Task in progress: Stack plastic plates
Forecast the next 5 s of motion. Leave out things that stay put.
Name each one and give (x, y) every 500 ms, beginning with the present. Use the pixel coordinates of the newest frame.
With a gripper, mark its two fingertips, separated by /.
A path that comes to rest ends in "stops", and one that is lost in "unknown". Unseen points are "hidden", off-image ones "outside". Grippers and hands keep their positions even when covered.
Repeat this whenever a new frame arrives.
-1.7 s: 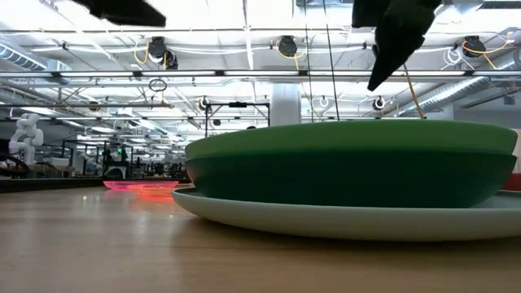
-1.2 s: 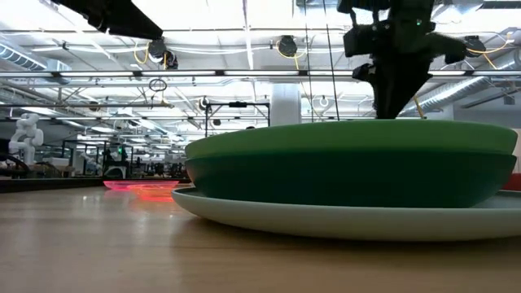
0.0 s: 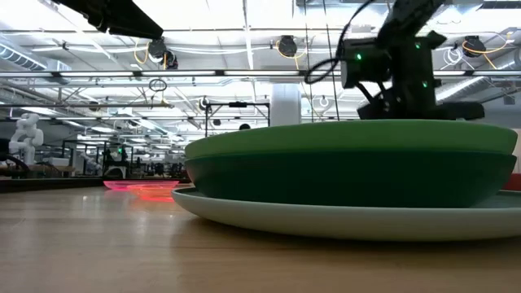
red plastic plate: (456, 184) (456, 184) (445, 160) (431, 130) (401, 112) (347, 111) (321, 119) (315, 132) stops
robot's left gripper: (159, 35)/(163, 31) (160, 35)/(163, 30) (160, 35)/(163, 30) (160, 35)/(163, 30) (160, 35)/(163, 30) (160, 35)/(163, 30) (160, 35)/(163, 30) (160, 35)/(163, 30) (159, 35)/(163, 30) (159, 38)/(165, 30) (183, 69)/(191, 60)
robot's right gripper: (427, 174)/(412, 173) (424, 182)/(416, 182) (438, 176)/(437, 176) (415, 128)/(415, 128) (379, 90)/(379, 90) (344, 98)/(344, 98) (342, 126)/(342, 126) (332, 128)/(334, 132) (324, 104)/(324, 108) (305, 60)/(303, 67) (331, 35)/(326, 41)

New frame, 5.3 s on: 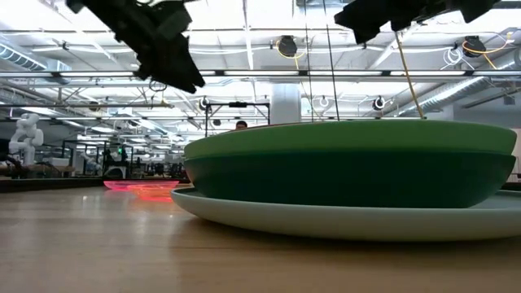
robot's left gripper: (196, 91)/(204, 85) (209, 112)/(216, 111) (215, 152)/(215, 153) (219, 168)/(221, 169) (221, 167)/(223, 168) (215, 186)/(218, 187) (214, 189)/(217, 189) (213, 188)/(216, 188) (209, 186)/(213, 185) (213, 176)/(216, 176) (207, 179)/(212, 179)
robot's right gripper: (347, 12)/(339, 19) (363, 10)/(354, 17) (363, 11)/(354, 18) (364, 13)/(355, 19) (363, 14)/(355, 20) (362, 16)/(354, 23) (362, 19)/(354, 25) stops

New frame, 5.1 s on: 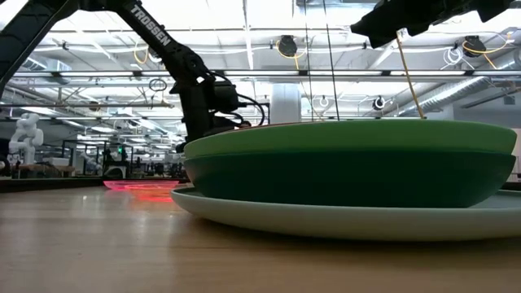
robot's left gripper: (207, 179)/(211, 179) (205, 179)/(209, 179) (209, 178)/(210, 178) (211, 180)/(217, 179) (211, 184)/(217, 182) (211, 184)/(217, 183) (210, 184)/(216, 183) (210, 193)/(216, 192) (211, 189)/(215, 189) (212, 189)/(213, 188) (212, 184)/(212, 184)

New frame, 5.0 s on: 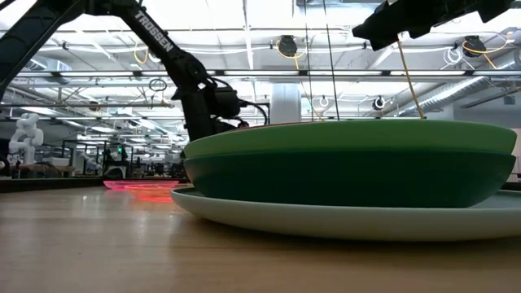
translucent blue plate: hidden hidden hidden (280, 65) (289, 94) (300, 110) (302, 113) (302, 113) (303, 113) (302, 117) hidden
robot's left gripper: (212, 184)/(212, 184) (218, 136)/(218, 136) (238, 92)/(238, 92) (253, 63)/(253, 63) (258, 81)/(258, 81) (266, 97)/(267, 97) (265, 100)/(266, 99) (265, 100)/(266, 99) (264, 100)/(266, 99) (263, 101)/(265, 99) (242, 114)/(247, 108)

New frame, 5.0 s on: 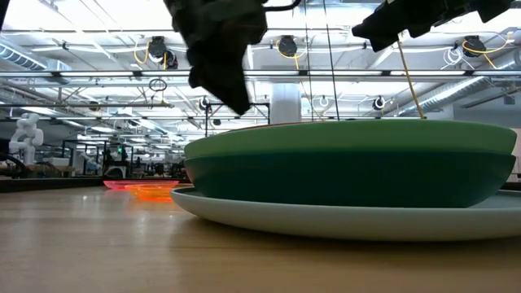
robot's left gripper: (242, 114)/(247, 108) (190, 132)/(185, 134) (177, 146)/(173, 149) (181, 169)/(177, 172) (183, 166)/(181, 169) (176, 165)/(175, 168) (175, 132)/(174, 131) (163, 151)/(165, 150) (161, 151)/(167, 150) (163, 149)/(167, 146) (165, 147)/(167, 143)

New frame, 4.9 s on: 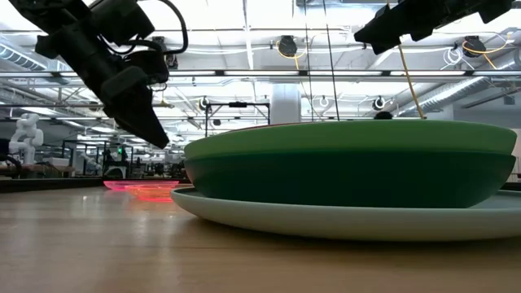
robot's left gripper: (165, 147)/(167, 143) (165, 165)/(168, 165) (165, 172)/(167, 172) (167, 170)/(169, 172) (168, 184)/(170, 188) (167, 185)/(171, 189) (165, 186)/(170, 189) (166, 185)/(170, 188) (167, 186)/(170, 187) (163, 188)/(166, 189) (162, 189)/(164, 189)

